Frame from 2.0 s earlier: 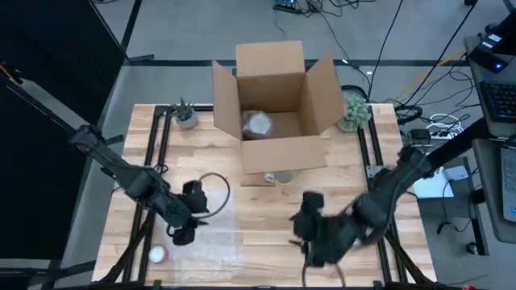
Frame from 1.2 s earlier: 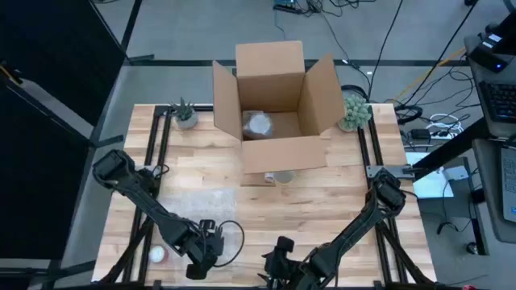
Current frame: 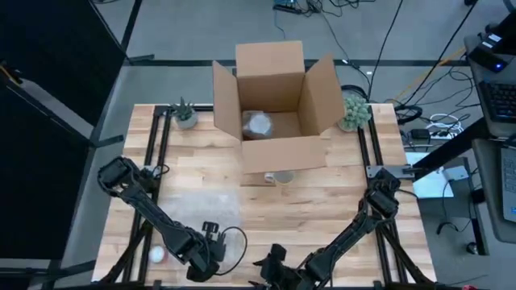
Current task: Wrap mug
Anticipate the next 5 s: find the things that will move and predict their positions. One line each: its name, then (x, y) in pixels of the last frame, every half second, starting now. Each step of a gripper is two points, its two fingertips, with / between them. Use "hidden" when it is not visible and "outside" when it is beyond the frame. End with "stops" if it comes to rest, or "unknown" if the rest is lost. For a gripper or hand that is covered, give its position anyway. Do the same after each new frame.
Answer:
clear bubble wrap sheet: (202, 236) (203, 234) (204, 233) (207, 233) (221, 234) (236, 235) (246, 233) (258, 227) (264, 225) stops
left gripper: (219, 255)/(222, 251) (226, 249)/(227, 246) (229, 246)/(230, 243) (230, 246)/(231, 242) (220, 237)/(222, 235) (213, 228)/(215, 226) (216, 222)/(219, 221) (223, 204)/(225, 202) (225, 201)/(227, 199) (225, 199)/(227, 197) (226, 196)/(229, 194)
right gripper: (252, 263)/(248, 281) (244, 252)/(242, 265) (242, 248)/(242, 254) (250, 246)/(249, 249) (268, 250)/(266, 253) (293, 242)/(291, 245) (289, 241)/(288, 244) (272, 248)/(270, 251) (276, 255)/(272, 260) (310, 255)/(305, 265) (304, 249)/(300, 260)

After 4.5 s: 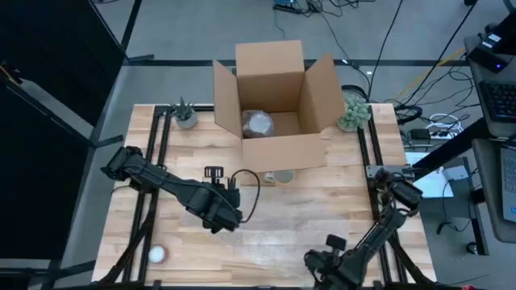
left gripper: (225, 199)/(227, 197) (226, 196)/(229, 194) (223, 187)/(224, 184) (223, 197)/(224, 194) (223, 209)/(223, 206) (231, 221)/(232, 216) (232, 243)/(233, 229) (235, 248)/(235, 233) stops
right gripper: (310, 255)/(305, 265) (304, 249)/(300, 260) (300, 247)/(296, 259) (297, 248)/(293, 260) (295, 249)/(291, 261) (299, 250)/(295, 262) (307, 243)/(303, 255) (294, 219)/(290, 231) (278, 190)/(276, 202) (274, 177)/(274, 186) (270, 190)/(270, 195)

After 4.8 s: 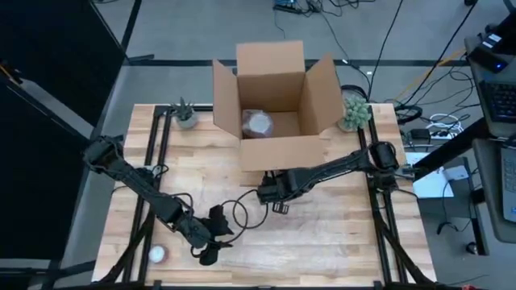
clear bubble wrap sheet: (270, 232) (270, 232) (270, 232) (270, 232) (270, 232) (270, 232) (270, 232) (267, 232) (258, 231) (244, 231) (242, 231)
right gripper: (274, 179)/(274, 184) (265, 208)/(265, 212) (262, 223)/(262, 230) (268, 220)/(268, 230) (275, 217)/(275, 230) (302, 220)/(305, 233) (336, 228)/(341, 237) (332, 232)/(333, 235) (301, 230)/(302, 232) (265, 220)/(266, 222) (249, 220)/(250, 224)

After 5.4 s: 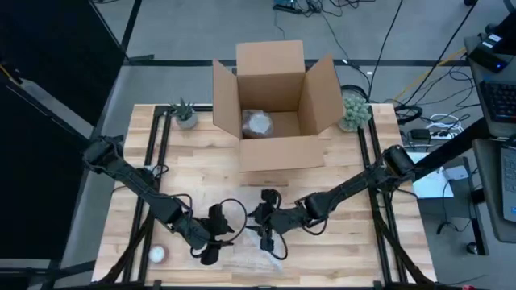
left gripper: (234, 245)/(235, 233) (233, 246)/(234, 233) (233, 246)/(234, 234) (234, 246)/(235, 233) (237, 243)/(237, 230) (239, 241)/(239, 228) (244, 236)/(244, 222) (250, 232)/(249, 216) (256, 229)/(254, 211) stops
right gripper: (247, 215)/(246, 227) (255, 210)/(254, 224) (266, 209)/(265, 223) (266, 211)/(265, 225) (260, 212)/(259, 226) (255, 214)/(254, 227) (252, 214)/(252, 228) (252, 213)/(251, 226) stops

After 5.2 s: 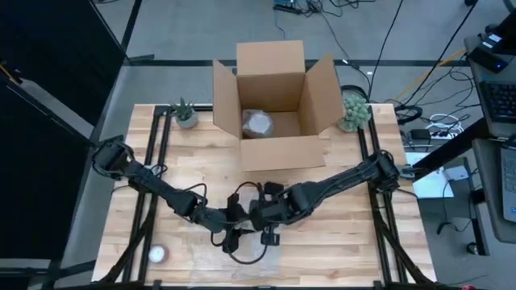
left gripper: (256, 231)/(255, 215) (256, 231)/(255, 218) (256, 231)/(255, 218) (256, 231)/(255, 218) (253, 233)/(253, 219) (256, 233)/(256, 219) (260, 233)/(260, 220) (260, 233)/(260, 220) (260, 232)/(260, 220) (257, 234)/(257, 220) (250, 240)/(251, 226)
right gripper: (253, 213)/(252, 223) (256, 206)/(256, 211) (255, 214)/(255, 217) (256, 222)/(256, 225) stops

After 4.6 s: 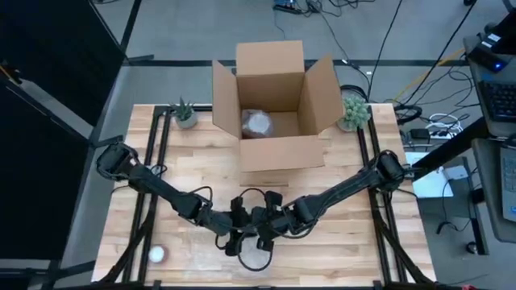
clear bubble wrap sheet: (236, 231) (236, 231) (236, 231) (236, 231) (236, 231) (236, 231) (236, 231) (237, 231) (243, 230) (250, 230) (253, 231)
left gripper: (256, 234)/(256, 220) (249, 241)/(250, 227) (232, 246)/(233, 232) (205, 240)/(207, 227) (190, 236)/(193, 224) (190, 237)/(193, 225) (191, 234)/(193, 227) (196, 230)/(197, 227) (209, 232)/(210, 230) (241, 228)/(241, 226) (254, 227)/(254, 225)

